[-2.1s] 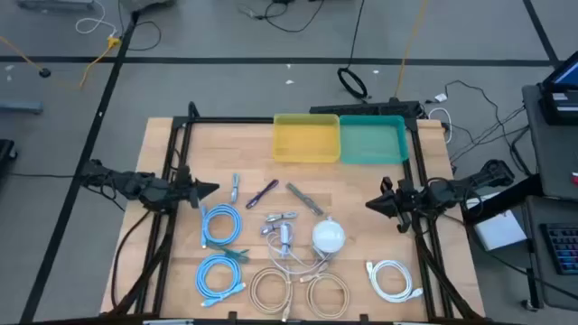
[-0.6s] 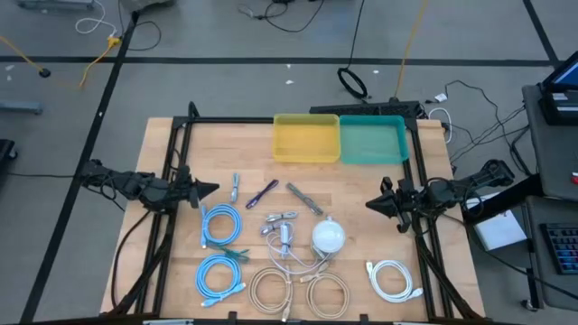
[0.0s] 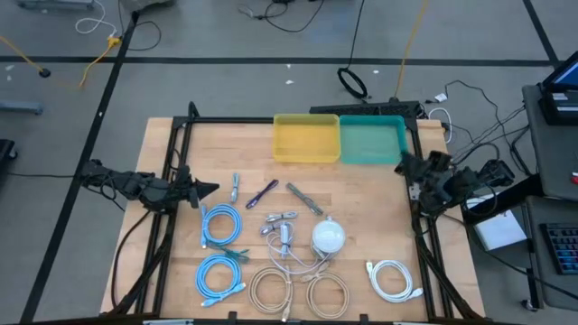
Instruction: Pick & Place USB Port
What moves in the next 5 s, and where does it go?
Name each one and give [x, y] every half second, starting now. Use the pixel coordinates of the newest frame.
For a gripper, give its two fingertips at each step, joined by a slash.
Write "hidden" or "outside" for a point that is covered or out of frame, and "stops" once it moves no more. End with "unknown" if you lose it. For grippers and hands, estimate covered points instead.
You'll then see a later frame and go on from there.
small light blue bundled cable: [235, 188] [235, 188] [235, 188] [235, 188] [235, 188] [235, 188] [234, 188] [233, 186] [270, 149] [288, 156] [300, 165]
robot's left gripper: [220, 187]/[220, 187] [212, 162]/[212, 162] [188, 133]/[188, 133] [192, 123]/[192, 123] [216, 155]/[228, 163] [230, 180]/[239, 187] [228, 184]/[237, 189] [235, 188]/[237, 189] [283, 147]/[283, 147] [293, 158]/[293, 159] [307, 169]/[307, 170]
robot's right gripper: [400, 152]/[400, 152] [406, 140]/[406, 140] [415, 133]/[415, 133] [408, 108]/[408, 107] [353, 128]/[362, 120] [351, 137]/[360, 127] [345, 145]/[353, 135] [339, 152]/[346, 141] [331, 157]/[337, 149] [311, 164]/[310, 160] [312, 162]/[310, 158]

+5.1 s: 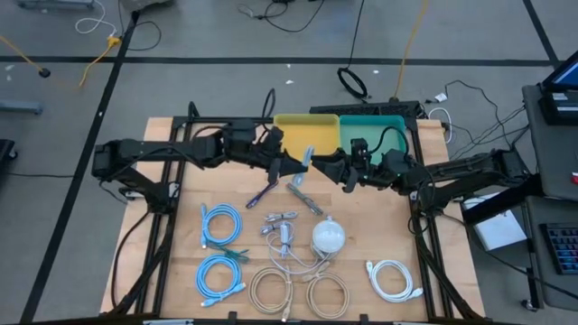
robot's left gripper: [308, 169]/[308, 170] [307, 165]/[307, 166] [304, 165]/[304, 166] [309, 171]/[309, 172] [313, 175]/[313, 176] [308, 176]/[307, 178] [285, 190]/[285, 196] stops
robot's right gripper: [312, 162]/[310, 158] [310, 164]/[309, 160] [311, 164]/[310, 159] [311, 163]/[310, 159] [312, 161]/[311, 157] [312, 158]/[312, 158] [368, 135]/[369, 134] [386, 136]/[387, 136] [394, 134]/[395, 133] [370, 135]/[371, 135] [372, 143]/[372, 142]

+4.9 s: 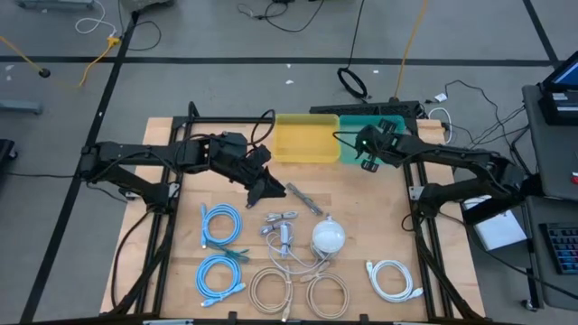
white coiled cable: [392, 281] [392, 281] [392, 281] [392, 281] [392, 281] [392, 281] [392, 281] [392, 264] [377, 221] [339, 181] [325, 162]
robot's left gripper: [285, 190]/[286, 196] [285, 192]/[286, 198] [286, 190]/[286, 197] [263, 201]/[264, 209] [264, 202]/[265, 210] [264, 204]/[264, 212] [263, 208]/[264, 216] [272, 206]/[273, 214] [277, 186]/[280, 193] [294, 152]/[298, 156] [297, 152]/[296, 153]
robot's right gripper: [372, 141]/[372, 140] [374, 141]/[379, 133] [356, 127]/[367, 117] [341, 191]/[344, 179] [394, 244]/[395, 232] [395, 274]/[397, 265] [398, 266]/[400, 257] [398, 248]/[398, 248] [396, 198]/[397, 198] [352, 166]/[353, 165] [334, 145]/[335, 144]

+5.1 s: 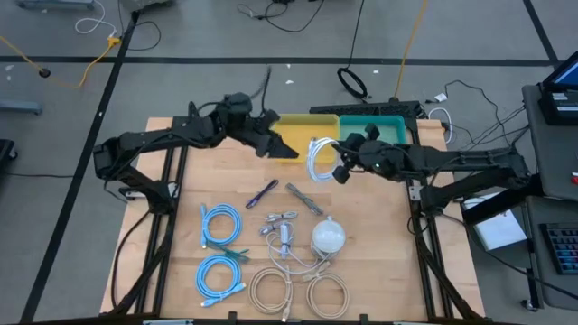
white coiled cable: [323, 159] [316, 158] [311, 159] [307, 152] [308, 131] [319, 136] [311, 142] [288, 128] [285, 136] stops
robot's left gripper: [298, 156]/[297, 157] [296, 153]/[299, 157] [301, 153]/[304, 156] [303, 154]/[304, 155] [309, 128]/[310, 128] [313, 136]/[314, 135] [307, 141]/[310, 140] [283, 125]/[289, 125] [291, 138]/[291, 138] [263, 132]/[263, 132] [268, 135]/[268, 135]
robot's right gripper: [333, 144]/[334, 143] [326, 143]/[327, 142] [320, 145]/[321, 144] [314, 143]/[317, 140] [332, 148]/[335, 139] [331, 167]/[333, 157] [330, 168]/[332, 158] [330, 166]/[333, 157] [330, 167]/[332, 158] [329, 169]/[332, 160] [330, 172]/[332, 163]

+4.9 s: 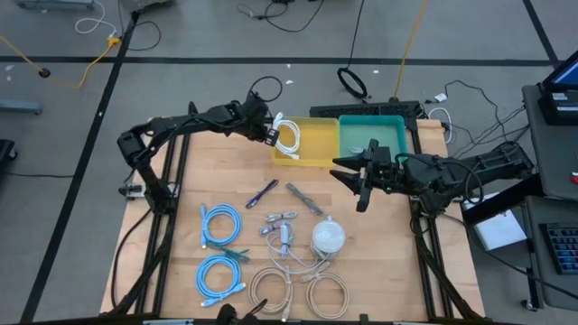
beige coiled cable: [327, 294] [327, 294] [327, 294] [327, 294] [327, 294] [327, 294] [327, 294] [327, 294] [327, 294] [324, 295] [312, 297]
robot's left gripper: [267, 135]/[267, 135] [273, 134]/[273, 134] [277, 137]/[277, 137] [268, 150]/[268, 150] [224, 200]/[226, 211] [227, 229]/[229, 241] [238, 228]/[243, 239] [255, 226]/[262, 235] [255, 230]/[262, 239] [264, 267]/[270, 276] [263, 272]/[269, 281]
robot's right gripper: [330, 171]/[332, 162] [330, 172]/[332, 163] [330, 172]/[332, 163] [330, 170]/[333, 162] [331, 171]/[334, 163] [340, 220]/[342, 213] [376, 280]/[377, 272] [356, 299]/[357, 292] [361, 287]/[361, 282] [346, 297]/[349, 290] [339, 297]/[341, 295]

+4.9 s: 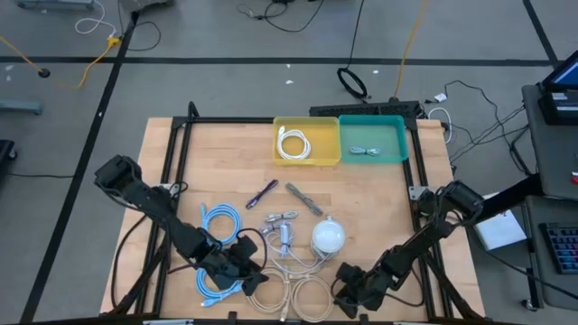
beige coiled cable: [312, 297] [312, 297] [312, 297] [312, 297] [312, 297] [322, 292] [330, 287] stops
robot's left gripper: [263, 271]/[269, 281] [269, 293]/[270, 296] [289, 314]/[289, 314] [291, 302]/[291, 302] [291, 310]/[291, 310] [304, 304]/[304, 304] [308, 311]/[308, 311] [284, 289]/[284, 289] [275, 291]/[275, 291] [272, 293]/[272, 293] [269, 295]/[269, 295]
robot's right gripper: [340, 296]/[342, 292] [338, 297]/[339, 296] [340, 296]/[340, 296] [342, 275]/[342, 275] [347, 267]/[347, 267] [347, 267]/[347, 267] [354, 277]/[354, 277] outside/[364, 323] [368, 262]/[368, 262] [340, 285]/[340, 285] [350, 292]/[356, 285]

